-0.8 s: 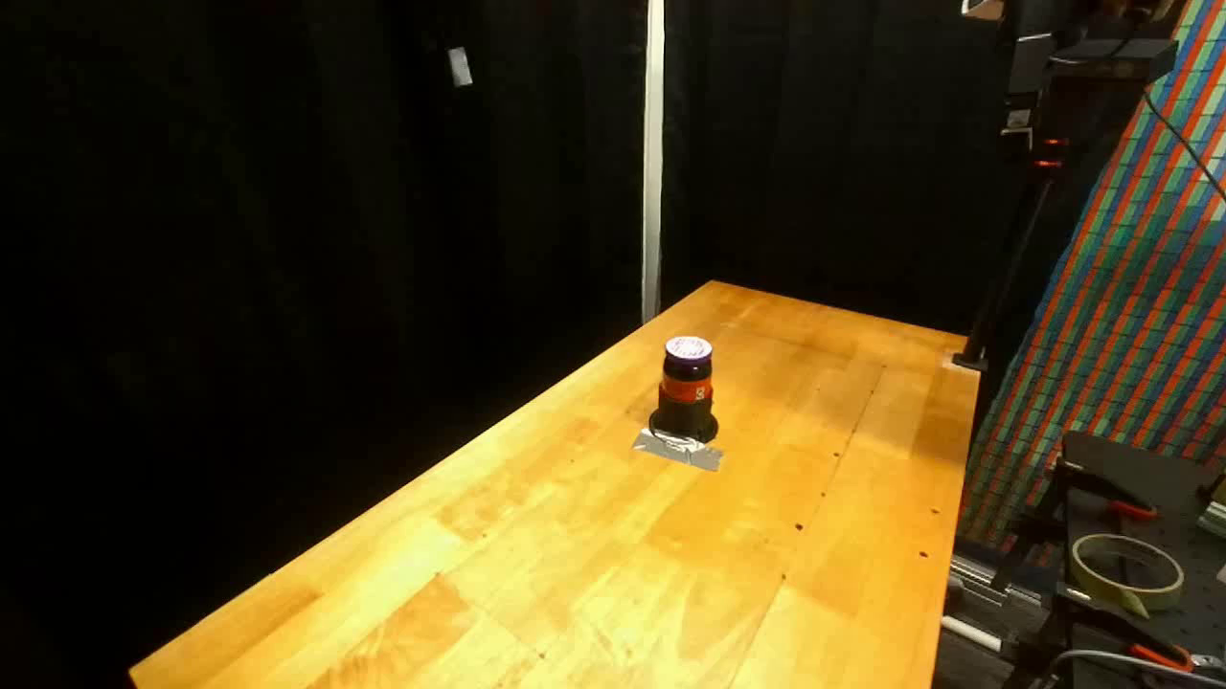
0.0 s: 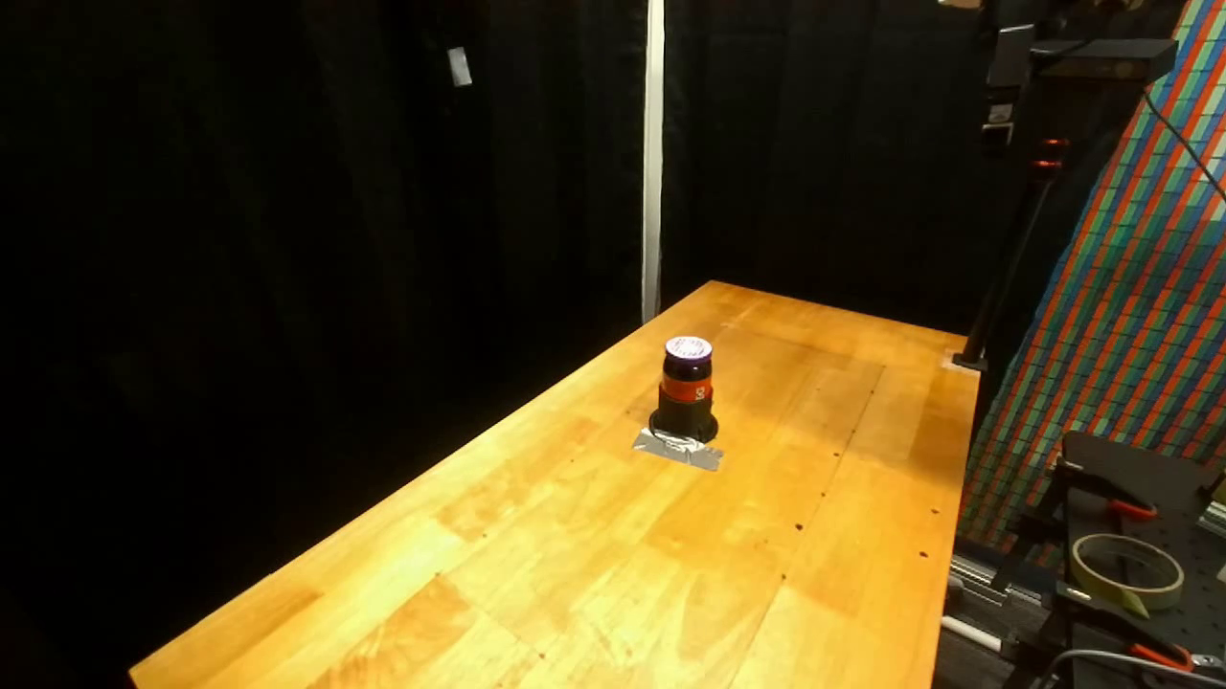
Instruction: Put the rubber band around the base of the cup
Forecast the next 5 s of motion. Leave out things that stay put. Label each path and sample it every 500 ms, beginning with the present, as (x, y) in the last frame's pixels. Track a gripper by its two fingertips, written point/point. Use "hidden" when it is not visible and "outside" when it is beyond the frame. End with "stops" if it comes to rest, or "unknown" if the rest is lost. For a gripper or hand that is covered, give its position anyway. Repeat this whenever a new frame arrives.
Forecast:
thin rubber band: hidden hidden (705, 302) (687, 328) (675, 348) (676, 356) (678, 360) (681, 360) (690, 362) stops
gripper: (994, 159)/(994, 150) (823, 213)/(806, 221) (729, 281)/(704, 301) (700, 319)/(675, 344) (685, 338)/(660, 364) (686, 348)/(662, 375) (694, 350)/(670, 377) (695, 353)/(671, 380) (711, 356)/(688, 384) (733, 361)/(711, 389) (734, 377)/(724, 391)

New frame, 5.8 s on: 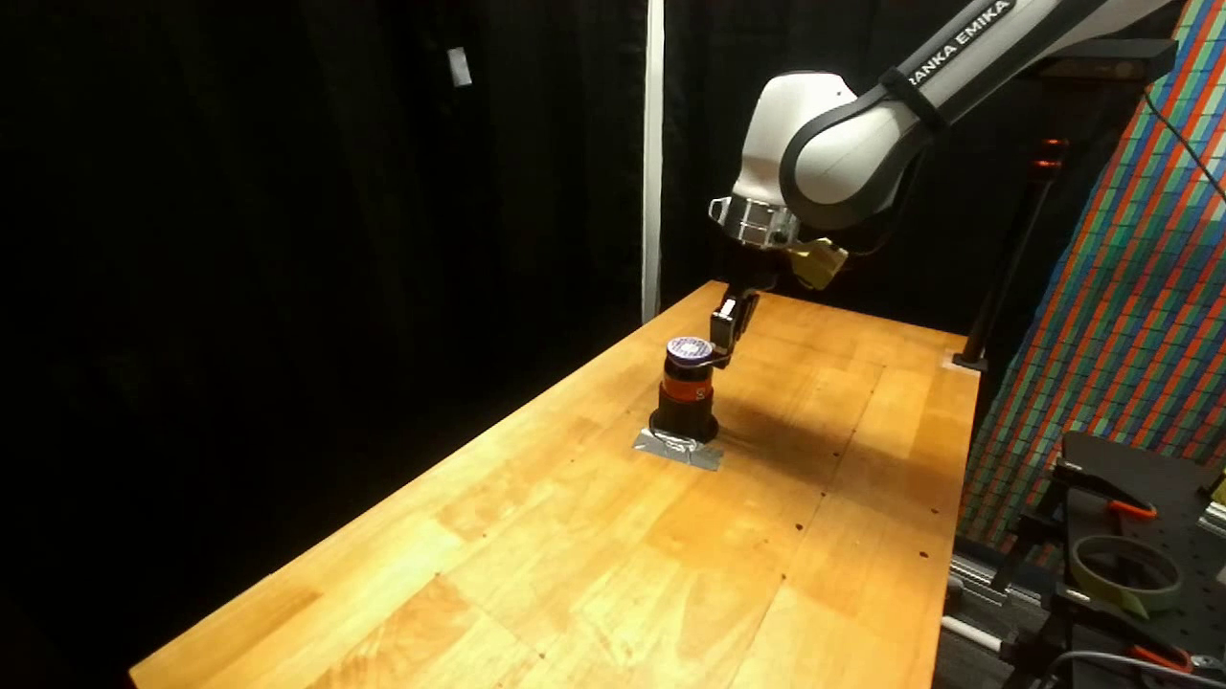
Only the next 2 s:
gripper: (722, 363)/(718, 367) (722, 372)/(719, 376) (716, 367)/(713, 370) (716, 346)/(713, 349) (726, 338)/(722, 343)

